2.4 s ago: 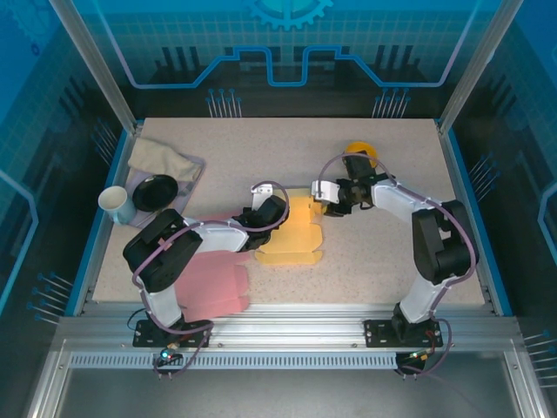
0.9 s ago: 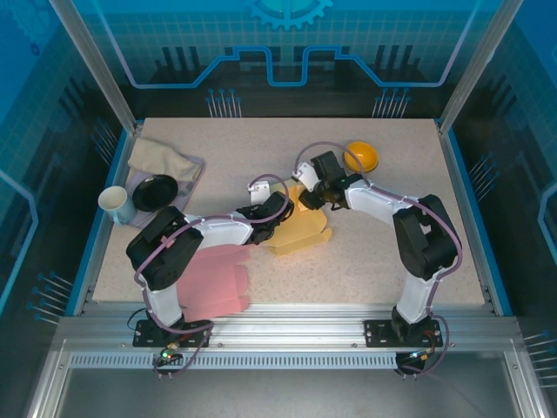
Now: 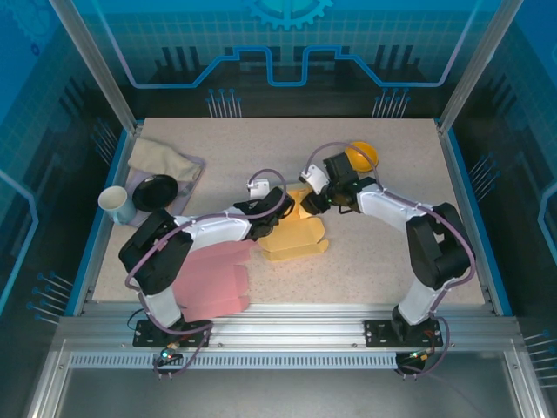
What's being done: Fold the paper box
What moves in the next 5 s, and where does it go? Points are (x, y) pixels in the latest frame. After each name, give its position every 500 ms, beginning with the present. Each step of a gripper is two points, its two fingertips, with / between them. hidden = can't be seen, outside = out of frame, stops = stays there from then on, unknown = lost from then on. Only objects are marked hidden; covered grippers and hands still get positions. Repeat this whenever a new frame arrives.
robot's right gripper: (304, 203)/(313, 194) (303, 212)/(312, 202) (310, 207)/(320, 198) (322, 201)/(332, 192) (326, 206)/(336, 196) (314, 214)/(321, 203) (302, 202)/(310, 194) (307, 193)/(310, 191) (310, 192)/(315, 190) stops

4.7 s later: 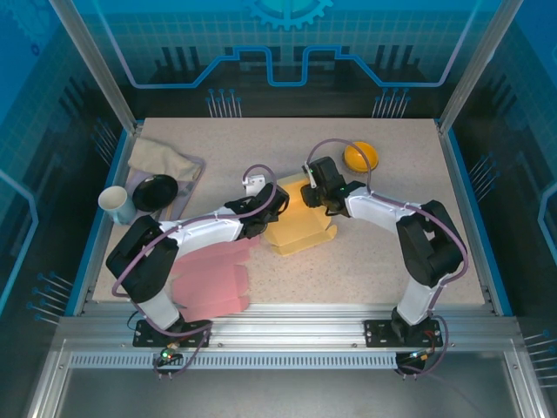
robot's left gripper: (258, 205)/(260, 205) (260, 205)/(262, 205) (255, 204)/(257, 204) (258, 205)/(259, 205) (264, 201)/(265, 201) (264, 204)/(270, 204) (267, 203)/(279, 205) (256, 196)/(266, 194) (268, 198)/(274, 197) (270, 194)/(273, 194) (270, 192)/(273, 191)
robot's right gripper: (308, 192)/(317, 189) (311, 192)/(318, 190) (311, 186)/(326, 182) (305, 173)/(319, 170) (308, 189)/(317, 188) (312, 192)/(319, 192) stops

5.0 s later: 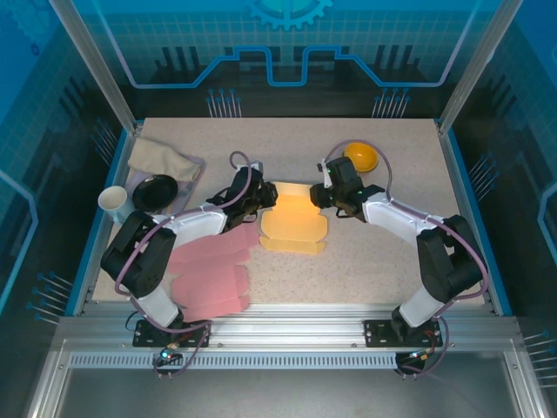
yellow paper box: (294, 218) (293, 217) (293, 217) (292, 217) (296, 211) (301, 200) (306, 193) (310, 189) (314, 185) stops
robot's left gripper: (270, 192)/(273, 191) (264, 192)/(270, 191) (248, 190)/(257, 188) (238, 234)/(248, 231) (250, 242)/(262, 240) (262, 241)/(277, 235) (274, 228)/(288, 220) (280, 216)/(293, 209) (289, 197)/(299, 191) (261, 188)/(274, 180) (275, 192)/(283, 188)
robot's right gripper: (315, 193)/(323, 192) (316, 183)/(327, 179) (304, 176)/(314, 167) (284, 200)/(285, 186) (292, 187)/(295, 173) (309, 175)/(316, 164) (320, 174)/(329, 165) (324, 178)/(333, 171) (325, 176)/(334, 169) stops

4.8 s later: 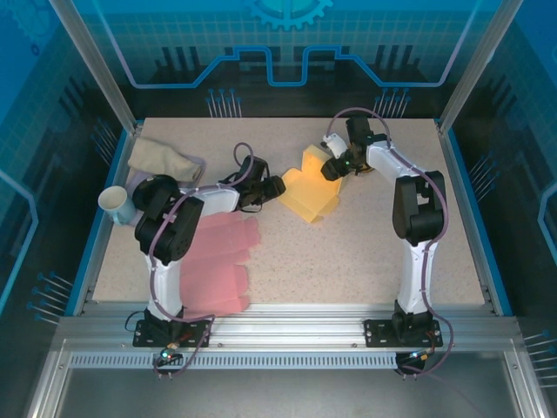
yellow paper box: (313, 184) (314, 182) (304, 188) (294, 194) (290, 198) (291, 201) (292, 203) (291, 203) (289, 202) (291, 202) (299, 204)
robot's left gripper: (269, 194)/(280, 188) (279, 189)/(279, 189) (267, 169)/(267, 169) (265, 162)/(265, 162) (274, 175)/(274, 175) (274, 179)/(274, 179) (245, 164)/(259, 174) (211, 174)/(228, 168) (243, 192)/(258, 192) (246, 191)/(258, 198) (255, 194)/(264, 202)
robot's right gripper: (325, 174)/(334, 168) (325, 172)/(334, 166) (320, 144)/(341, 129) (334, 133)/(356, 114) (290, 189)/(293, 170) (291, 182)/(292, 175) (302, 178)/(302, 178) (308, 192)/(308, 192) (316, 192)/(316, 192) (320, 190)/(320, 190) (322, 183)/(322, 183)

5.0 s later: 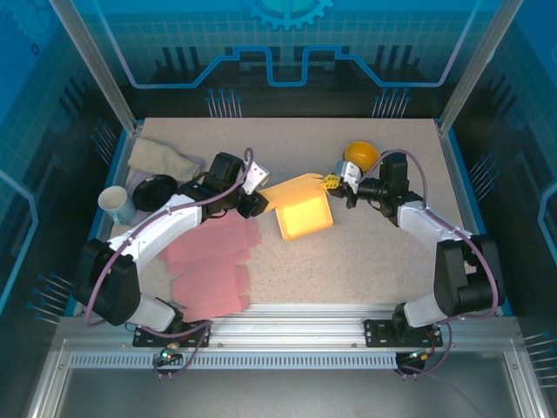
yellow paper box: (299, 205) (303, 200) (293, 202) (291, 204) (294, 206) (289, 207) (280, 206) (271, 205) (273, 204) (275, 203) (278, 206)
robot's left gripper: (255, 194)/(264, 202) (240, 179)/(260, 184) (226, 181)/(248, 165) (250, 201)/(267, 181) (262, 210)/(276, 189) (264, 202)/(270, 193) (259, 195)/(262, 190) (252, 186)/(255, 182) (259, 184)/(262, 180) (258, 184)/(260, 180) (255, 190)/(258, 186)
robot's right gripper: (322, 183)/(322, 183) (325, 178)/(325, 178) (316, 181)/(316, 181) (313, 182)/(313, 182) (312, 183)/(312, 183) (311, 188)/(311, 187) (307, 203)/(312, 182) (317, 167)/(332, 160) (300, 183)/(314, 193) (293, 192)/(305, 205) (285, 190)/(296, 200)

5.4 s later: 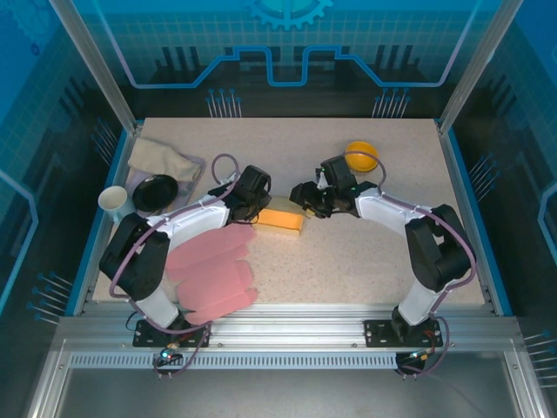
yellow paper box: (280, 214) (284, 213) (287, 216) (294, 215) (299, 216) stops
robot's left gripper: (257, 203)/(261, 199) (253, 215)/(265, 208) (252, 223)/(267, 217) (268, 213)/(283, 207) (262, 225)/(288, 211) (267, 226)/(291, 208) (269, 231)/(292, 212) stops
robot's right gripper: (291, 200)/(303, 208) (298, 204)/(312, 210) (301, 209)/(318, 211) (308, 214)/(325, 214) (311, 220)/(328, 221) (310, 222)/(326, 222) (310, 222)/(326, 222) (311, 221)/(327, 221) (317, 222)/(334, 222) (315, 236)/(330, 237) (309, 235)/(323, 236)

